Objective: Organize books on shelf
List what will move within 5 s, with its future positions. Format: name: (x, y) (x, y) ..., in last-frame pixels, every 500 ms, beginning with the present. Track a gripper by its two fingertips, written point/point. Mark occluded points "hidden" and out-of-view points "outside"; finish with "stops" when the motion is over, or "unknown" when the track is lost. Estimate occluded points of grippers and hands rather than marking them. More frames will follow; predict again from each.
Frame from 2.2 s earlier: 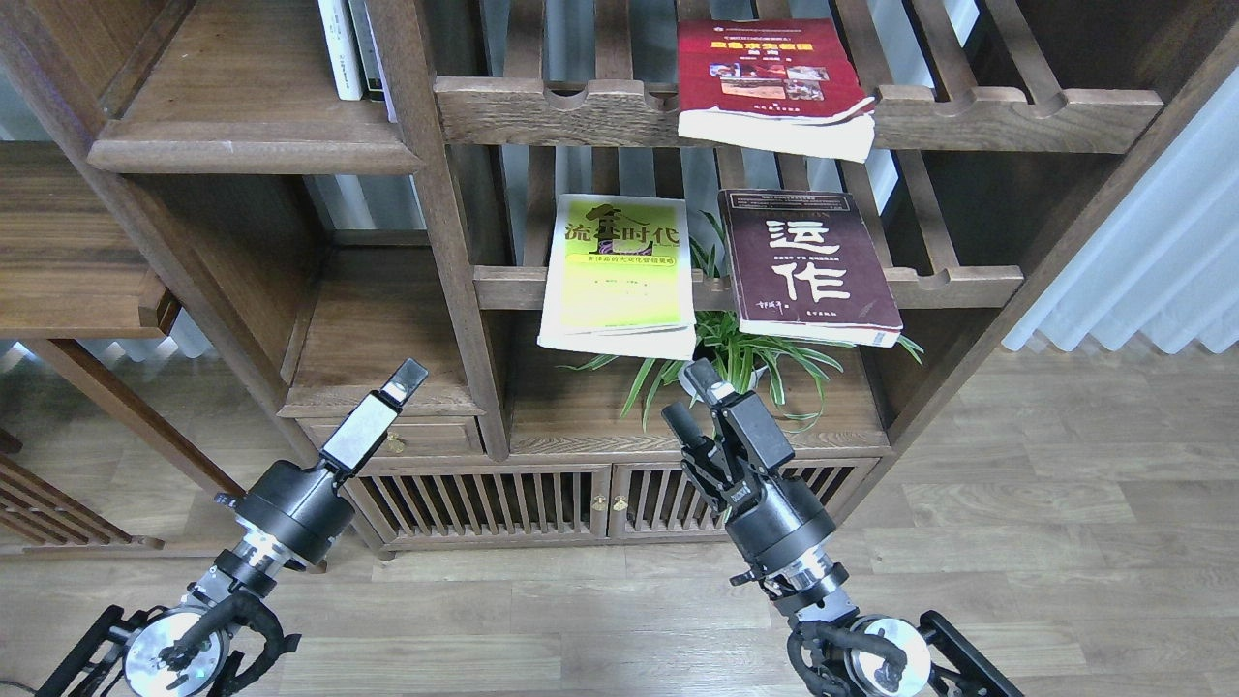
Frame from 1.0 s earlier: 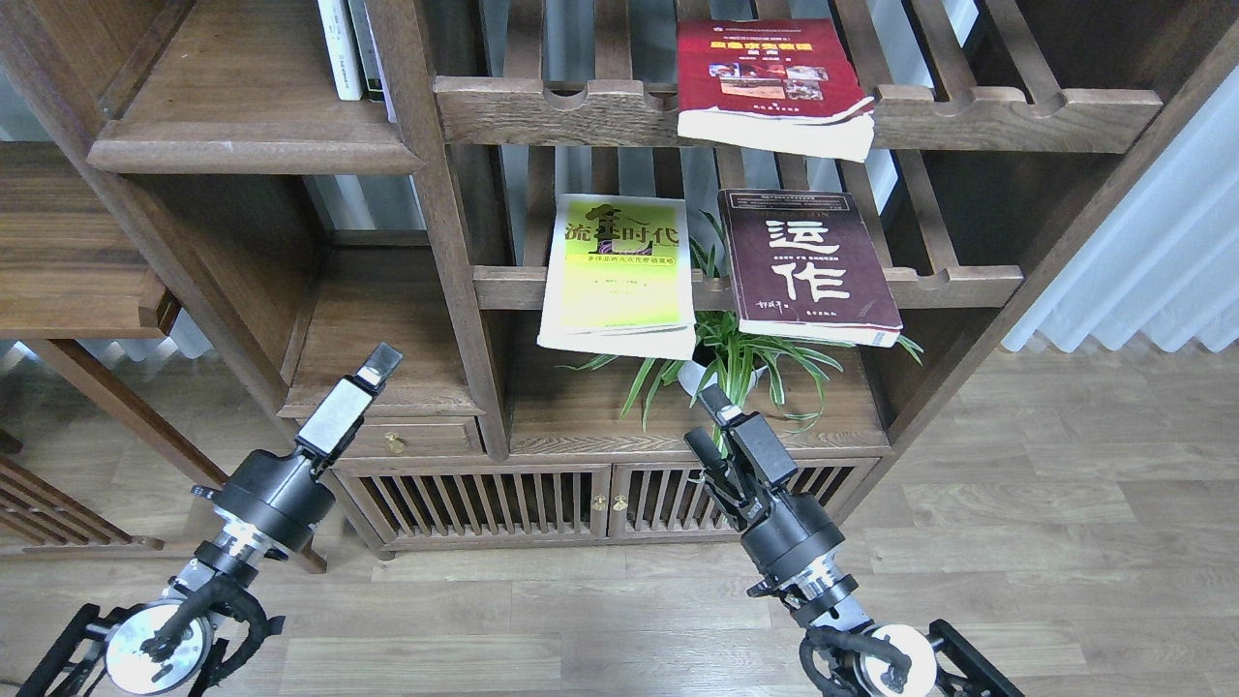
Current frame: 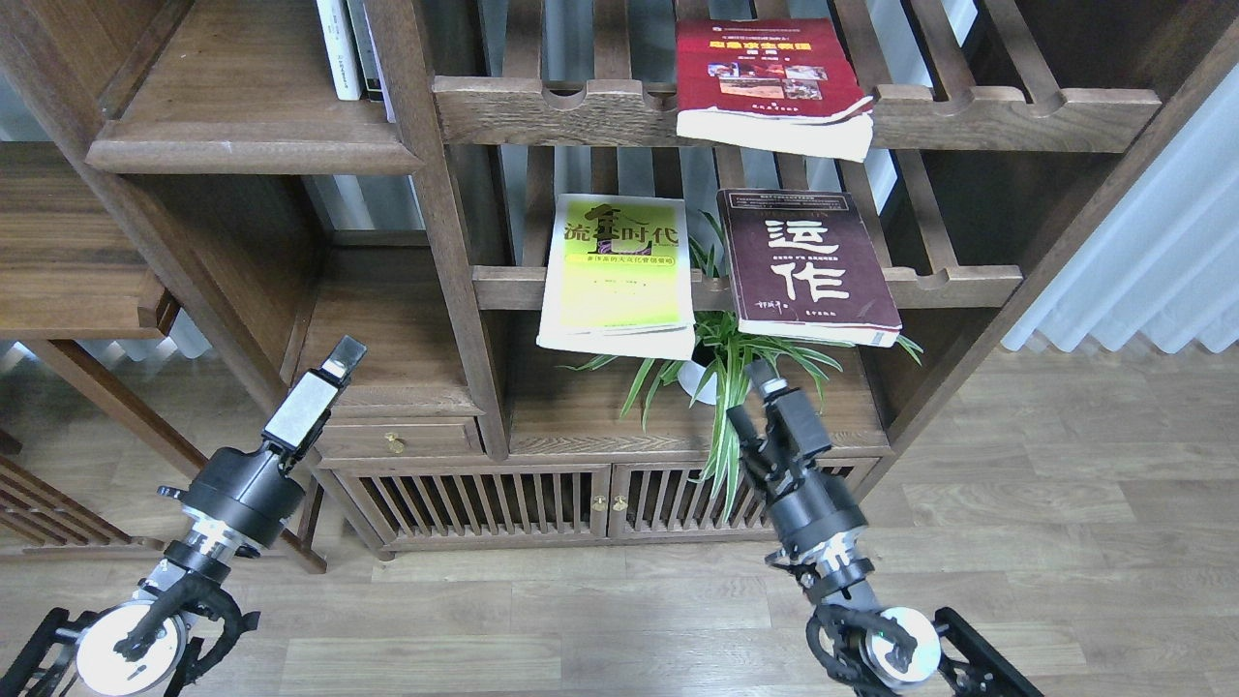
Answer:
maroon book with white characters: (807, 265) (807, 265) (807, 265) (807, 265) (808, 264) (809, 262) (839, 253) (916, 353) (823, 450) (687, 509) (560, 562)
left gripper: (352, 343)/(345, 360) (343, 343)/(335, 360) (325, 339)/(319, 356) (323, 350)/(316, 367) (317, 358)/(309, 375) (303, 362)/(297, 379) (302, 362)/(296, 379) (311, 382)/(305, 400) (351, 460)/(345, 487) (380, 514)/(376, 556) (402, 553)/(400, 609)
right gripper: (759, 366)/(736, 412) (794, 318)/(770, 366) (796, 294)/(780, 349) (802, 289)/(792, 342) (803, 288)/(798, 335) (803, 292)/(799, 331) (833, 281)/(826, 321) (927, 403)/(919, 441) (852, 488)/(847, 523) (731, 534)/(730, 568) (618, 577)/(622, 610)

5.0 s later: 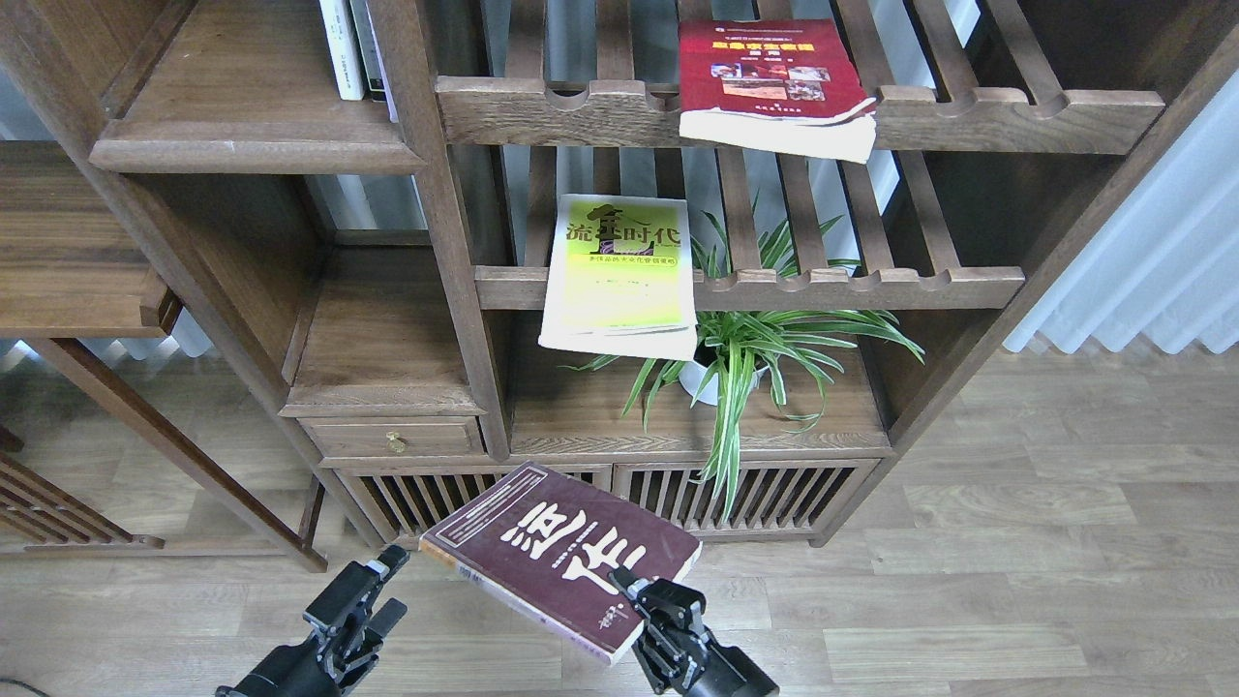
maroon book with white characters: (561, 560) (527, 611) (511, 629) (498, 646) (499, 656) (464, 653) (314, 627) (180, 598) hidden hidden hidden
left gripper: (401, 552)/(399, 608) (425, 580)/(413, 640) (435, 608)/(422, 653) (445, 636)/(431, 666) (451, 651)/(438, 680) (421, 647)/(410, 676) (278, 621)/(271, 648) (153, 593)/(150, 620) outside outside outside
right gripper: (619, 575)/(623, 608) (581, 629)/(589, 660) (565, 652)/(572, 679) (552, 673)/(558, 695) (555, 677)/(561, 695) (576, 656)/(585, 695) (606, 641)/(620, 689) (606, 626)/(621, 677) stops

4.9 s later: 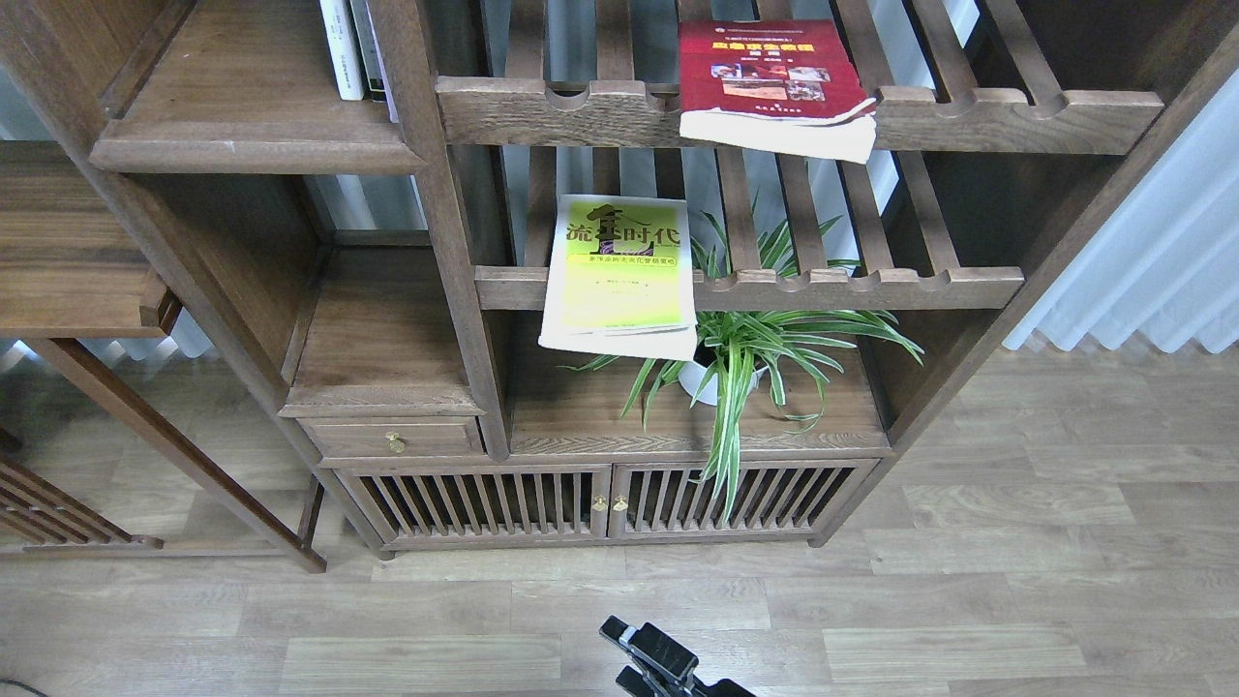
maroon book with white characters: hidden hidden hidden (81, 13) (52, 4) (223, 4) (267, 10) (271, 31) (278, 37) (293, 45) (294, 45)

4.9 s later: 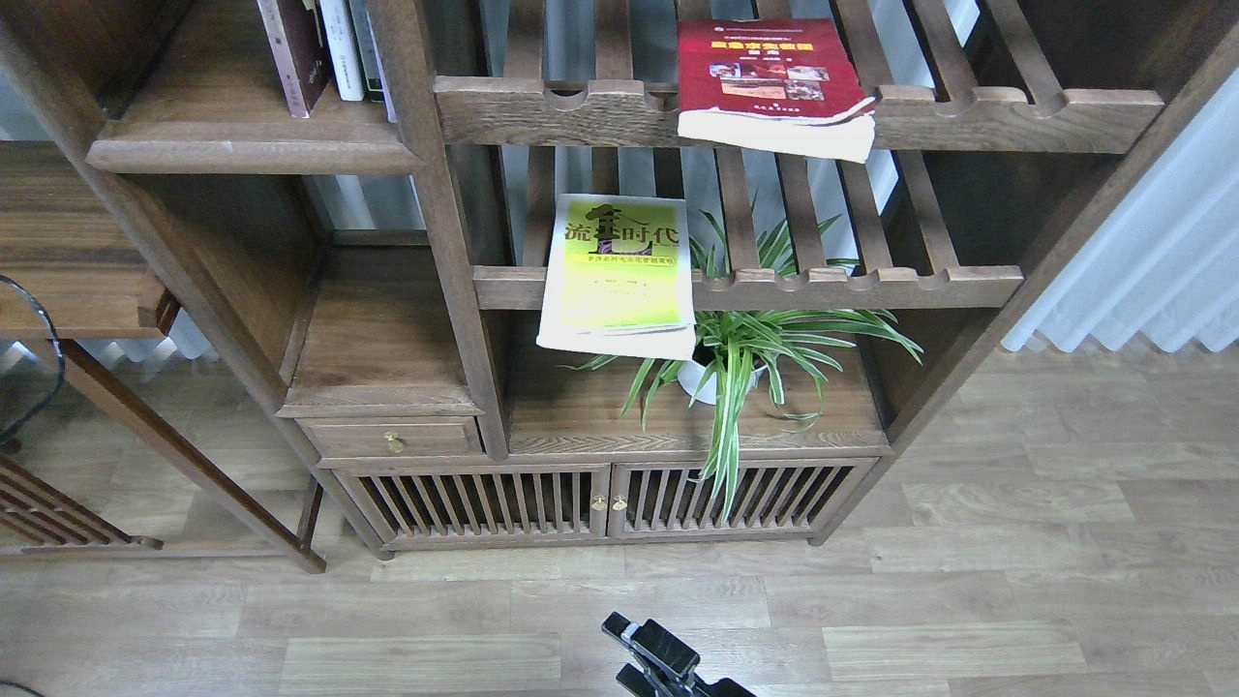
red book with cover photos: (772, 87) (772, 87) (772, 87) (772, 87) (772, 87) (772, 87) (772, 87) (772, 87) (772, 87) (775, 86) (815, 63)
left gripper: outside outside outside (182, 231)/(159, 255) (180, 424)/(161, 446) (147, 464)/(131, 482) (128, 458)/(112, 475) stops
right gripper: (610, 622)/(621, 674) (608, 622)/(621, 674) (609, 583)/(615, 635) (608, 506)/(602, 558) (724, 359)/(710, 401) (708, 221)/(675, 277) (715, 138)/(682, 215) (739, 109)/(712, 191) (764, 85)/(744, 172) (779, 74)/(769, 150) (814, 62)/(807, 124)

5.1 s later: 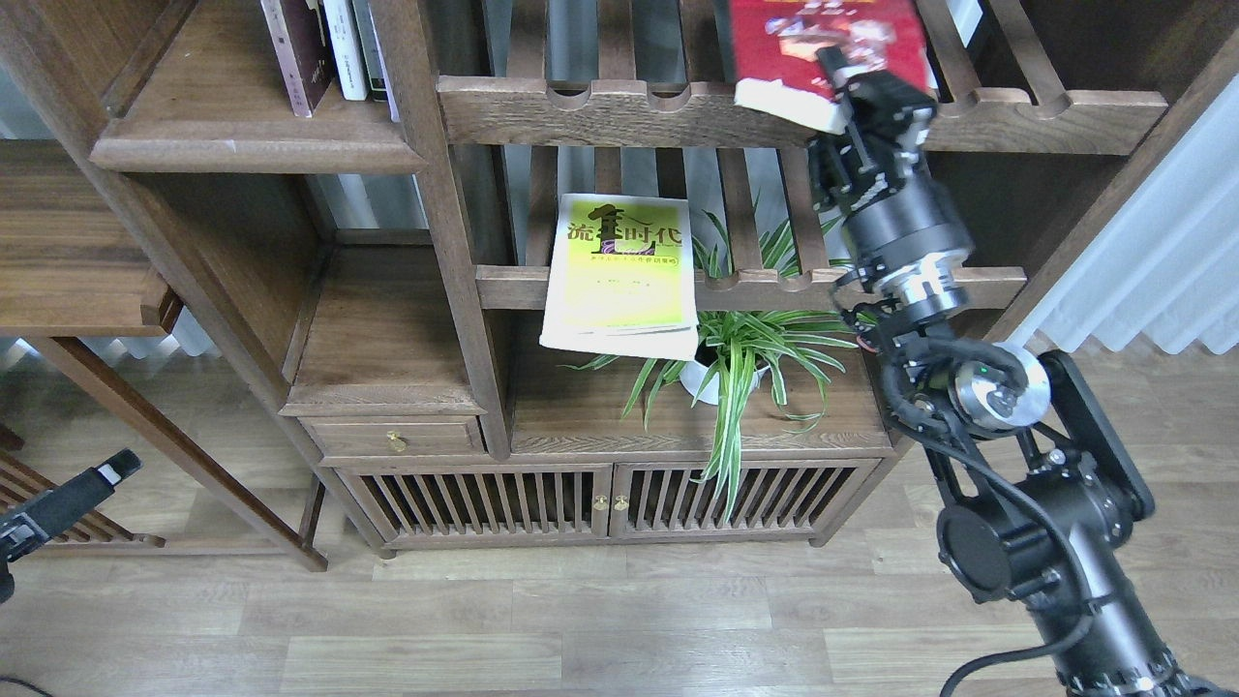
red book with cover photos: (831, 54) (1103, 116) (1068, 303) (907, 458) (691, 559) (607, 594) (544, 581) (520, 594) (526, 608) (523, 608) (466, 605)
left gripper: (136, 459)/(120, 476) (137, 486)/(122, 503) (181, 508)/(165, 535) (263, 525)/(245, 577) (325, 498)/(353, 562) (335, 519)/(335, 583) (426, 523)/(419, 583) (450, 520)/(437, 575) (485, 562)/(465, 599) (487, 567)/(470, 595) (434, 562)/(419, 588)
right gripper: (829, 56)/(821, 116) (1111, 151)/(1093, 197) (1073, 334)/(1059, 377) (917, 481)/(911, 520) (708, 576)/(712, 611) (628, 612)/(636, 644) (567, 601)/(575, 634) (541, 613)/(549, 646) (538, 626)/(547, 660) (535, 632)/(544, 670) (555, 639)/(560, 690)

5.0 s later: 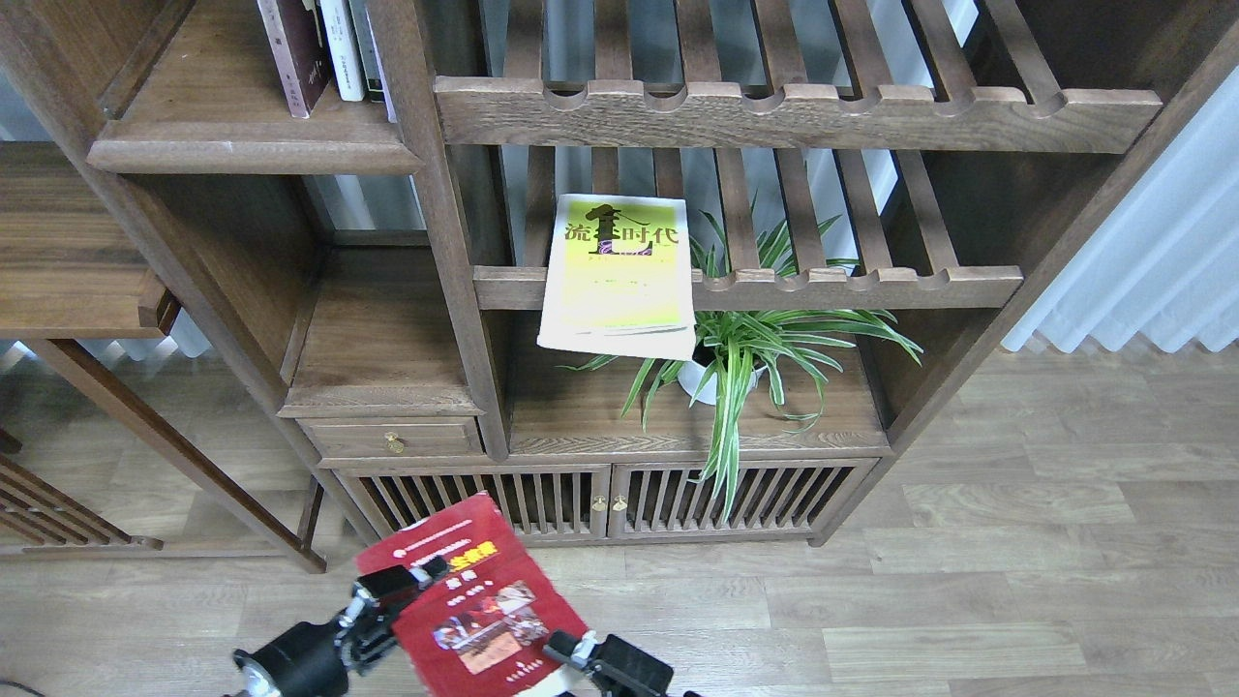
red book with cover photos: (476, 606) (254, 575) (165, 463) (101, 454) (50, 293) (66, 119) (91, 21) (70, 0) hidden hidden hidden
left gripper: (443, 563)/(428, 590) (231, 523)/(219, 544) (151, 415)/(140, 438) (77, 407)/(67, 432) outside outside outside outside outside outside outside
right gripper: (554, 641)/(560, 691) (585, 606)/(577, 662) stops

